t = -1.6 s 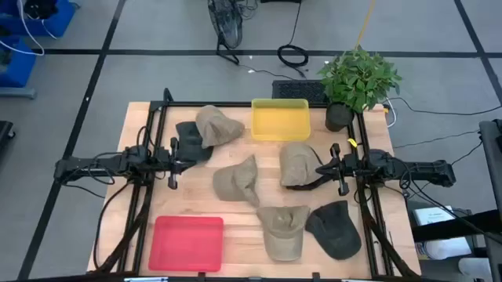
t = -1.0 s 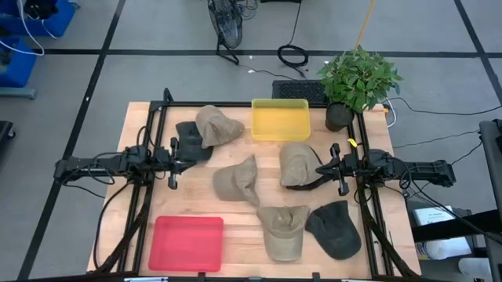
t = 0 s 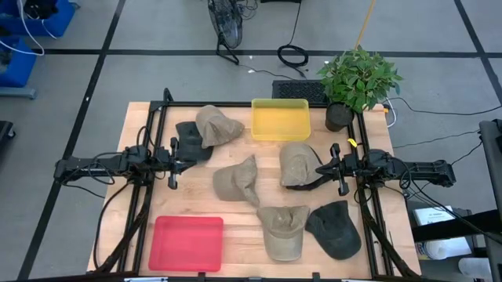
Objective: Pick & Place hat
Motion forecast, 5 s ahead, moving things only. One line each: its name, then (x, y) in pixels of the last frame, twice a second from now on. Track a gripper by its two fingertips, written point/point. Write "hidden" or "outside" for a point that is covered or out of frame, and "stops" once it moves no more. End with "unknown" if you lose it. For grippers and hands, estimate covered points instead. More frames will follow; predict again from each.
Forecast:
robot's right gripper: (315, 172)/(315, 172) (316, 171)/(316, 171) (315, 153)/(315, 153) (308, 149)/(308, 149) (302, 145)/(302, 145) (288, 155)/(288, 155) (302, 179)/(302, 179) (304, 190)/(307, 191) (298, 182)/(305, 185) (296, 165)/(302, 167) (296, 159)/(297, 159)

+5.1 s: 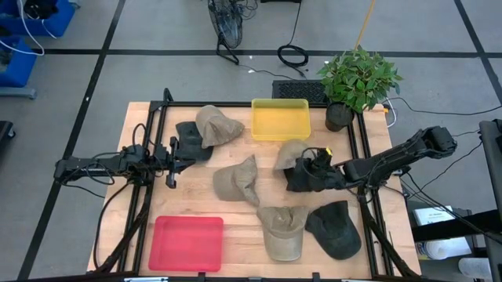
beige cap: (296, 157) (292, 144) (285, 135) (280, 135) (283, 142) (287, 149) (286, 156) (280, 162) (277, 167) stops
robot's left gripper: (198, 160)/(197, 162) (198, 160)/(198, 162) (198, 159)/(198, 160) (198, 156)/(198, 156) (220, 144)/(220, 144) (246, 137)/(247, 147) (255, 130)/(259, 145) (272, 132)/(270, 148) (281, 144)/(276, 159) (283, 140)/(278, 155) (281, 152)/(273, 166)
robot's right gripper: (295, 158)/(296, 158) (293, 136)/(293, 136) (276, 124)/(276, 124) (271, 129)/(271, 129) (279, 144)/(279, 144) (290, 147)/(290, 147) (287, 157)/(287, 157) (280, 163)/(280, 163) (277, 163)/(277, 163) stops

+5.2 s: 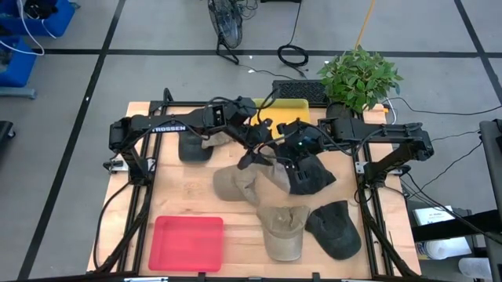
beige cap: (275, 167) (273, 165) (271, 161) (267, 145) (264, 129) (268, 117) (279, 109) (283, 107) (281, 113) stops
robot's left gripper: (280, 152)/(273, 166) (278, 151)/(276, 156) (277, 148)/(276, 153) (276, 147)/(275, 148) (267, 123)/(267, 123) (257, 99)/(257, 99) (270, 91)/(270, 91) (277, 98)/(277, 98) (274, 104)/(275, 104) (274, 101)/(282, 103) (258, 93)/(268, 101)
robot's right gripper: (273, 159)/(273, 159) (272, 154)/(272, 154) (276, 147)/(276, 146) (278, 146)/(279, 141) (291, 147)/(294, 139) (297, 156)/(301, 151) (305, 158)/(307, 156) (310, 156)/(310, 156) stops

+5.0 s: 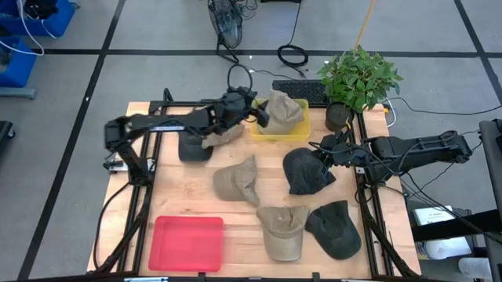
beige cap: (218, 126) (218, 126) (218, 126) (218, 126) (218, 126) (218, 126) (220, 129) (221, 132) (223, 134) (224, 137) (225, 139)
robot's left gripper: (258, 93)/(268, 101) (230, 123)/(230, 123) (214, 154)/(214, 154) (199, 143)/(201, 145) (184, 129)/(195, 133) (177, 124)/(192, 129) (180, 134)/(189, 139) (189, 137)/(191, 138) (189, 133)/(190, 133) (185, 130)/(187, 130) (189, 126)/(190, 127)
robot's right gripper: (310, 152)/(310, 152) (306, 146)/(306, 146) (304, 149)/(304, 149) (296, 153)/(296, 153) stops

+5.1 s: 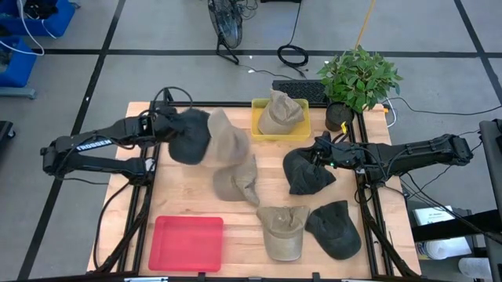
dark grey cap: (191, 136) (192, 129) (208, 150) (209, 185) (201, 212) (193, 230) (189, 241) stops
robot's left gripper: (184, 123)/(185, 123) (183, 118)/(185, 118) (198, 138)/(200, 138) (198, 171)/(199, 172) (192, 206)/(192, 206) (183, 225)/(184, 226) (177, 227)/(184, 233) (174, 224)/(183, 232) (170, 207)/(180, 215) (187, 183)/(195, 191) (213, 161)/(213, 161)
robot's right gripper: (296, 150)/(296, 150) (295, 149)/(295, 149) (295, 153)/(295, 153) (292, 158)/(292, 158) (275, 178)/(275, 178) (271, 182)/(271, 182) (271, 182)/(271, 182) (271, 183)/(271, 183) (272, 184)/(272, 184) (273, 183)/(273, 183) (272, 162)/(273, 161)

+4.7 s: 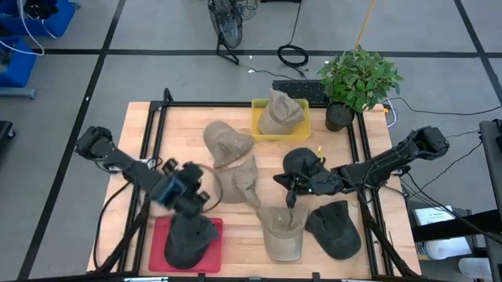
beige cap: (237, 183) (237, 183) (237, 183) (237, 183) (237, 183) (237, 183) (236, 181) (245, 178) (262, 151) (269, 134) (275, 122)
robot's left gripper: (197, 174)/(198, 175) (233, 162)/(233, 162) (219, 164)/(219, 164) (201, 161)/(201, 161) (197, 166)/(197, 166) (195, 168)/(195, 168) (195, 168)/(195, 169) (195, 168)/(195, 169) (197, 167)/(197, 167) (202, 157)/(202, 157) (208, 156)/(208, 156)
robot's right gripper: (272, 176)/(272, 176) (271, 157)/(273, 154) (263, 156)/(267, 150) (247, 155)/(253, 148) (244, 185)/(250, 179) (246, 196)/(252, 189) (249, 190)/(253, 188) (258, 182)/(258, 182) (269, 150)/(269, 150) (278, 106)/(278, 106) (278, 93)/(278, 93)

